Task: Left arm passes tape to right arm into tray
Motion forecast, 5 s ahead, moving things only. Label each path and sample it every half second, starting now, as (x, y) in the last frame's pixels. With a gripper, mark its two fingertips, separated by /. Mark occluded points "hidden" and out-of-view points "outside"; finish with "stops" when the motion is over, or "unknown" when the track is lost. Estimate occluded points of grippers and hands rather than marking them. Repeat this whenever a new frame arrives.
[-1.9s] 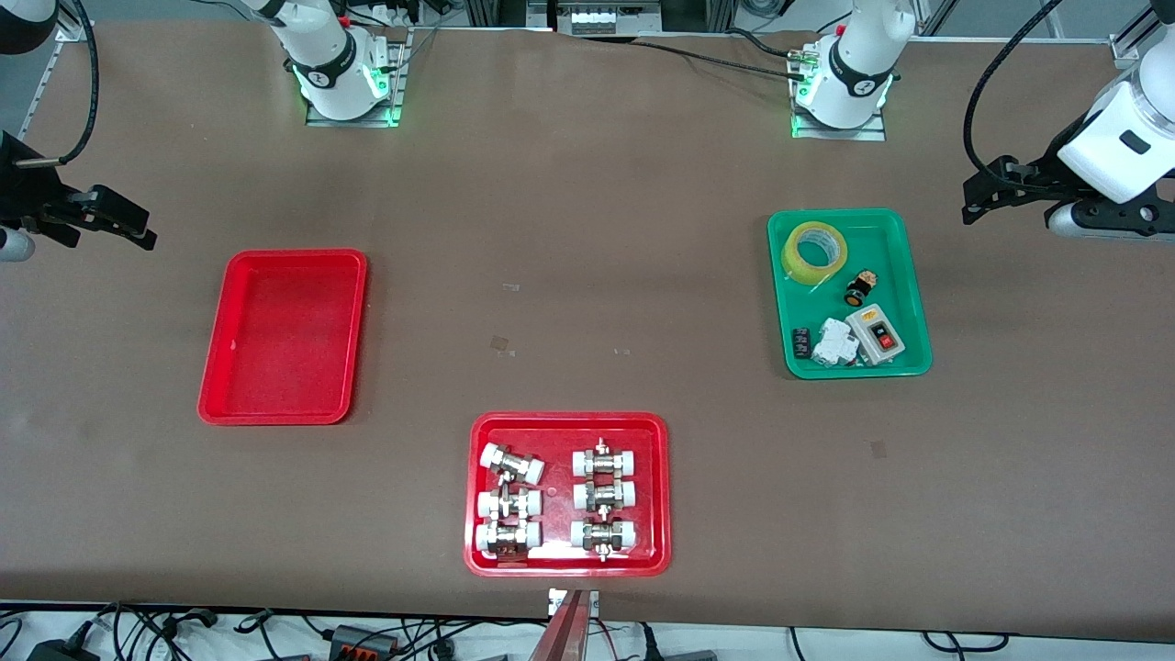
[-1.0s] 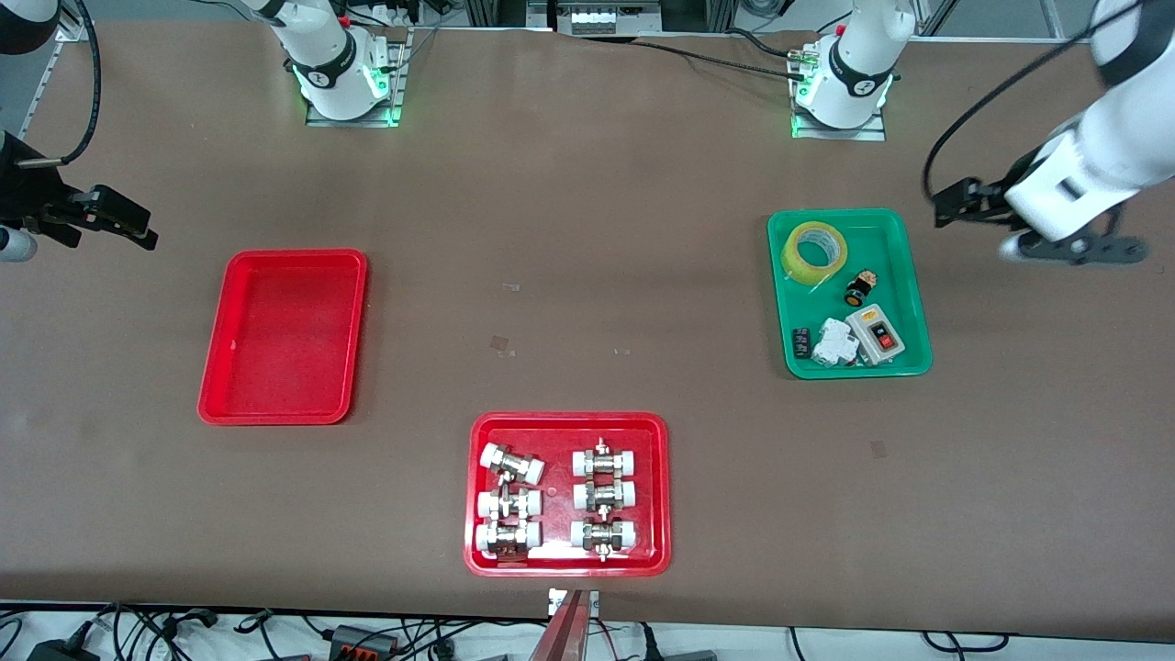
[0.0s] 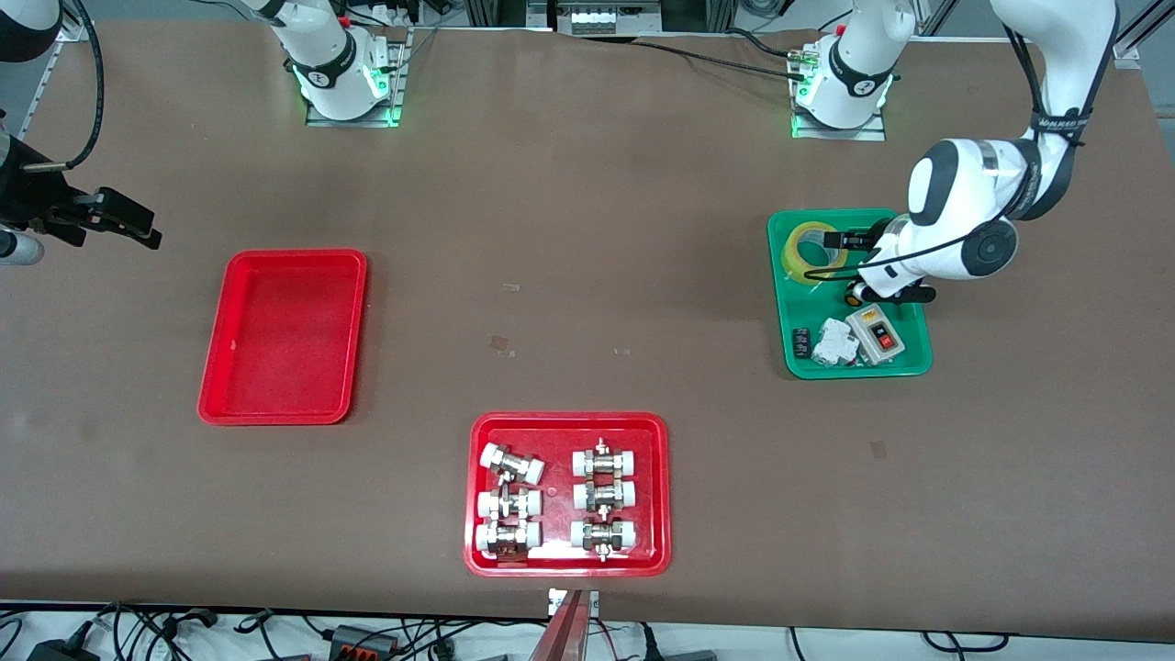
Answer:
yellow tape roll: (813, 252) (813, 251) (813, 250) (813, 248) (782, 220) (746, 187) (676, 160) (621, 165) (610, 175) stops
robot's left gripper: (830, 239)/(876, 239) (822, 244)/(865, 243) (830, 243)/(846, 242) (833, 243)/(843, 243) (855, 251)/(866, 252) (794, 200)/(806, 203) (696, 157)/(709, 161) (657, 173)/(669, 176) (640, 172)/(652, 174) stops
robot's right gripper: (85, 240)/(155, 243) (85, 240)/(155, 243) (85, 240)/(155, 243) (88, 243)/(157, 246) (87, 244)/(156, 246) (83, 253)/(152, 257) (138, 271)/(203, 270) (267, 276)/(322, 264) (403, 261)/(446, 234) (503, 229)/(547, 193) (537, 216)/(585, 183)

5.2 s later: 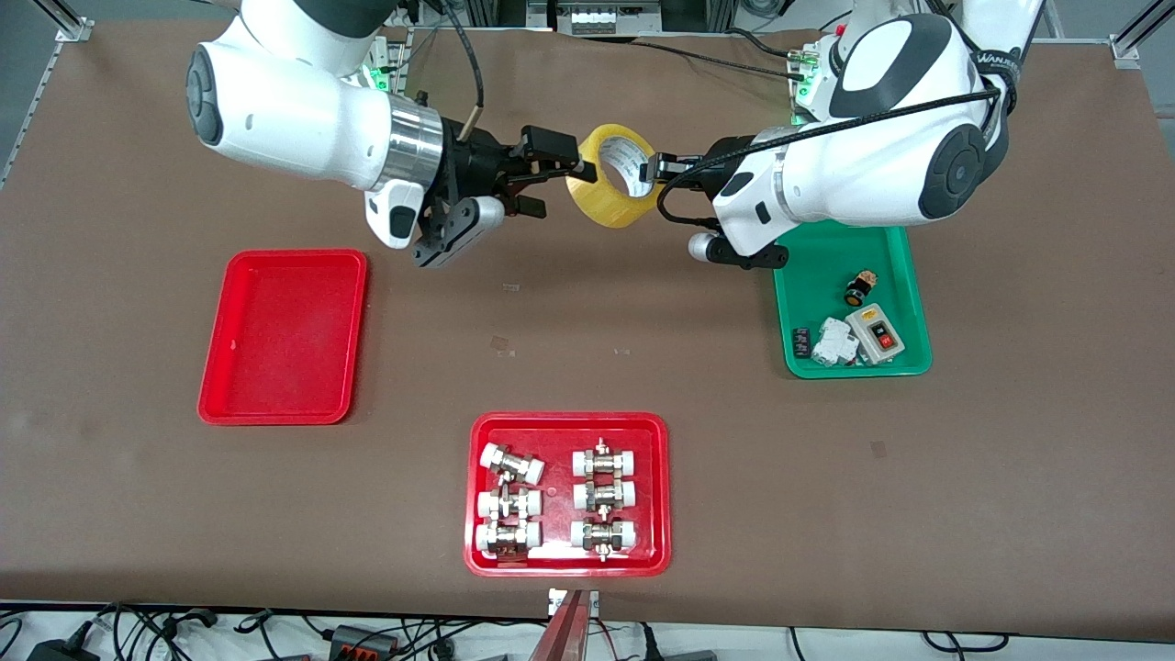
yellow tape roll: (611, 176) (611, 176) (611, 176) (611, 180) (611, 183) (611, 187) (495, 246) (373, 307) (320, 321) (288, 321) (292, 324)
robot's left gripper: (641, 173)/(654, 176) (642, 174)/(654, 176) (642, 174)/(654, 176) (642, 174)/(655, 177) (642, 176)/(654, 178) (640, 174)/(680, 181) (721, 193)/(777, 202) (826, 197)/(889, 209) (944, 209)/(1014, 221) (992, 214)/(1068, 226) (991, 206)/(1067, 213)
robot's right gripper: (545, 210)/(593, 176) (556, 207)/(605, 174) (561, 204)/(609, 170) (573, 199)/(609, 174) (580, 195)/(608, 176) (575, 204)/(603, 186) (527, 248)/(553, 237) (342, 320)/(359, 321) (255, 332)/(265, 330) (263, 334)/(270, 328) (267, 335)/(274, 329)

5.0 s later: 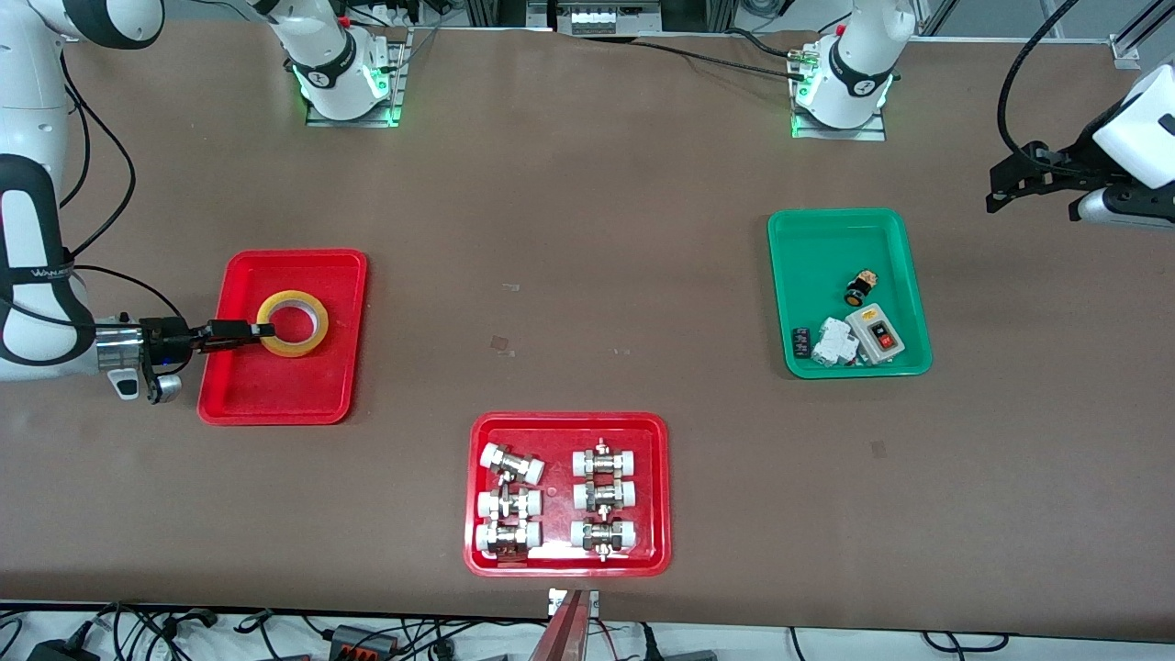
robot's left gripper: (991, 206)/(1068, 214) (996, 215)/(1074, 221) (1016, 206)/(1095, 210) (1024, 202)/(1103, 204) (1000, 196)/(1080, 201) (1014, 211)/(1094, 215) (1016, 219)/(1097, 224) (1021, 219)/(1102, 223) (1033, 224)/(1113, 226) stops
robot's right gripper: (267, 335)/(274, 329) (266, 342)/(279, 330) (244, 345)/(265, 329) (145, 337)/(194, 322) (115, 295)/(179, 294) (64, 298)/(137, 298) (59, 309)/(136, 309) (68, 298)/(141, 299) (77, 260)/(150, 261) (85, 254)/(157, 254) (83, 253)/(154, 253)

